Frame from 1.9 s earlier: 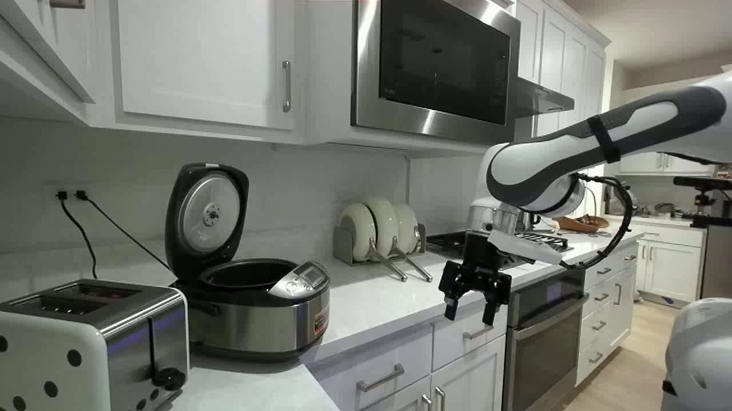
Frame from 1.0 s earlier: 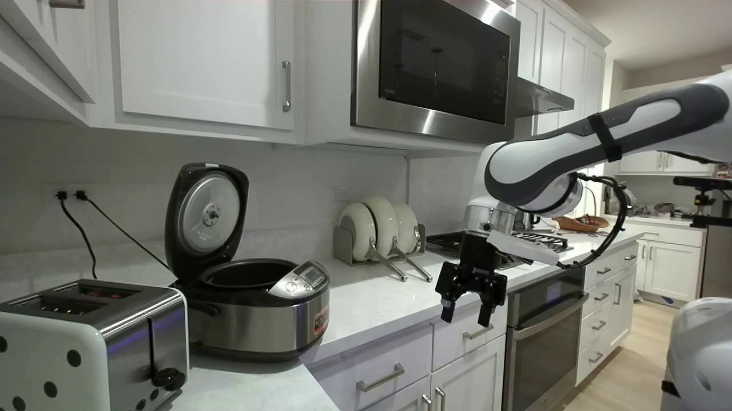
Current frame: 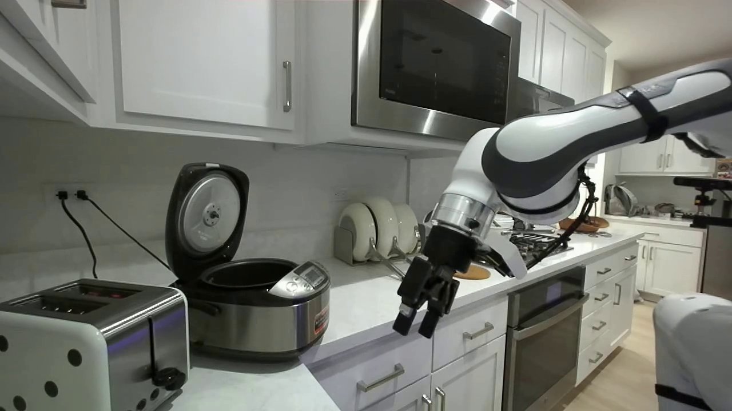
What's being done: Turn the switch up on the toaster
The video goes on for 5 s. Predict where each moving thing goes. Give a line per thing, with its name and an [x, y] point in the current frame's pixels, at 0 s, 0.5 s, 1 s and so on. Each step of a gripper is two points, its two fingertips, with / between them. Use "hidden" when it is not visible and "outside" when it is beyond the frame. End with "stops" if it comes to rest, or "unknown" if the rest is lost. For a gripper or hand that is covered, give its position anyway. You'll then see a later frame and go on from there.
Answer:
gripper: [423, 335]/[401, 332] [374, 348]/[356, 348] [344, 401]/outside outside outside [286, 400]/outside [251, 382]/outside [217, 378]/outside [187, 391]/[168, 410] outside outside

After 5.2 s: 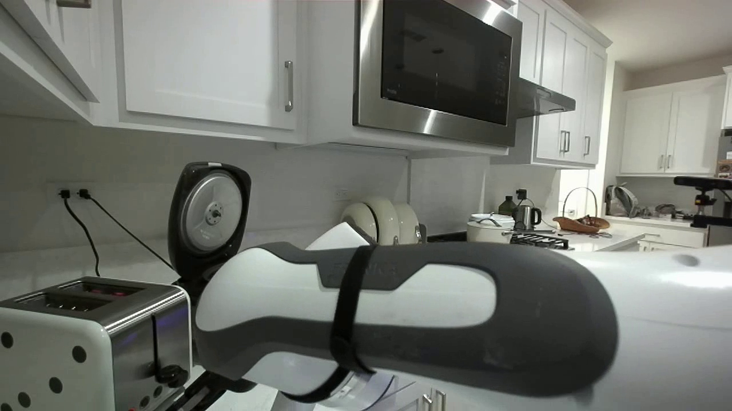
gripper: outside [149, 410]/[148, 410] outside outside [144, 407]/[143, 408] [143, 408]/[143, 409] [143, 410]/[142, 410] outside outside outside outside

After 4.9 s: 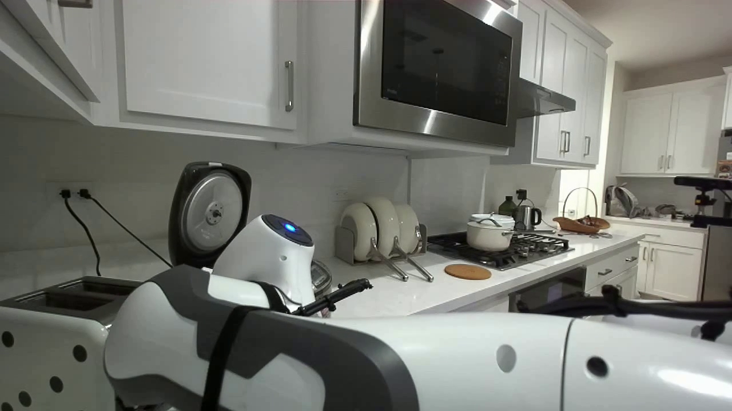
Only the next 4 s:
gripper: outside [203, 386]/[203, 386] [257, 363]/[257, 363] [293, 330]/[292, 330] [334, 296]/[333, 296] [388, 277]/[388, 277] [418, 254]/[418, 254] [429, 236]/[418, 236] [435, 226]/[414, 225]

